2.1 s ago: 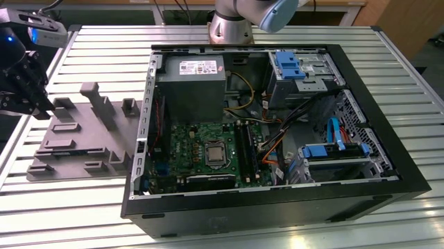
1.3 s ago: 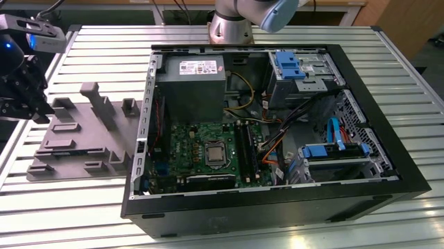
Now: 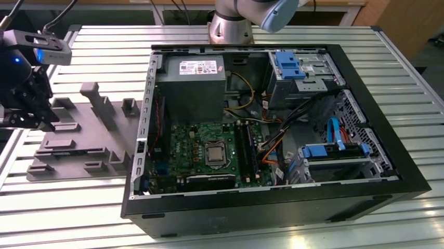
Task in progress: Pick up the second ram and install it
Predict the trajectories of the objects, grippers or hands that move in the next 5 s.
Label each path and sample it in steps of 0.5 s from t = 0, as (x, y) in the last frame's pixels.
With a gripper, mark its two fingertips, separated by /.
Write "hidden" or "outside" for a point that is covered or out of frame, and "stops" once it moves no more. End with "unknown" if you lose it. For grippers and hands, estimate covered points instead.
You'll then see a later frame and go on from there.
gripper: (58, 131)/(55, 140) (59, 132)/(56, 141) (59, 132)/(56, 141) (60, 133)/(56, 142) (60, 134)/(57, 143) (60, 135)/(57, 143) (61, 136)/(58, 145) (62, 138)/(59, 147) (63, 140)/(60, 149) stops

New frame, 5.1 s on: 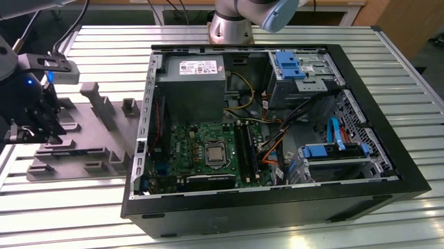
gripper: (66, 143)/(63, 152) (66, 143)/(63, 152) (67, 142)/(63, 154) (69, 143)/(65, 157) (71, 146)/(67, 160) (72, 148)/(68, 162) (73, 150)/(69, 163) (74, 152)/(71, 163) (75, 154)/(72, 164) stops

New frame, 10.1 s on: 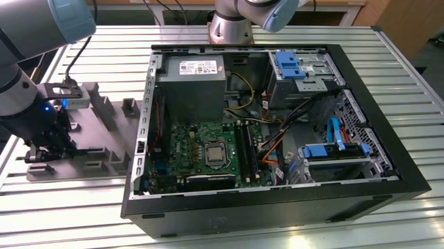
black RAM stick: (71, 153) (71, 152) (71, 152) (71, 152) (71, 152) (71, 152) (69, 151) (67, 149) (66, 148) stops
gripper: (76, 158)/(74, 164) (76, 158)/(74, 164) (76, 159)/(75, 163) (75, 160)/(75, 162) (75, 160)/(75, 162) (75, 160)/(75, 162) (74, 159)/(74, 161) (72, 157)/(72, 159) (70, 155)/(70, 157) stops

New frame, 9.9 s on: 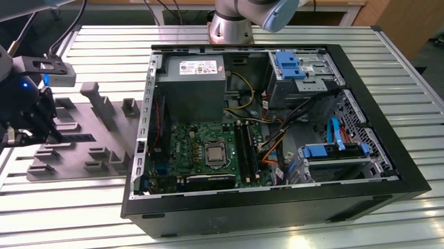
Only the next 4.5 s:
black RAM stick: (58, 140) (58, 139) (57, 138) (56, 137) (56, 136) (55, 135) (54, 134) (53, 134) stops
gripper: (62, 149)/(62, 150) (62, 148)/(61, 150) (61, 147)/(60, 149) (60, 147)/(59, 148) (59, 146)/(59, 148) (59, 145)/(58, 147) (58, 145)/(57, 146) stops

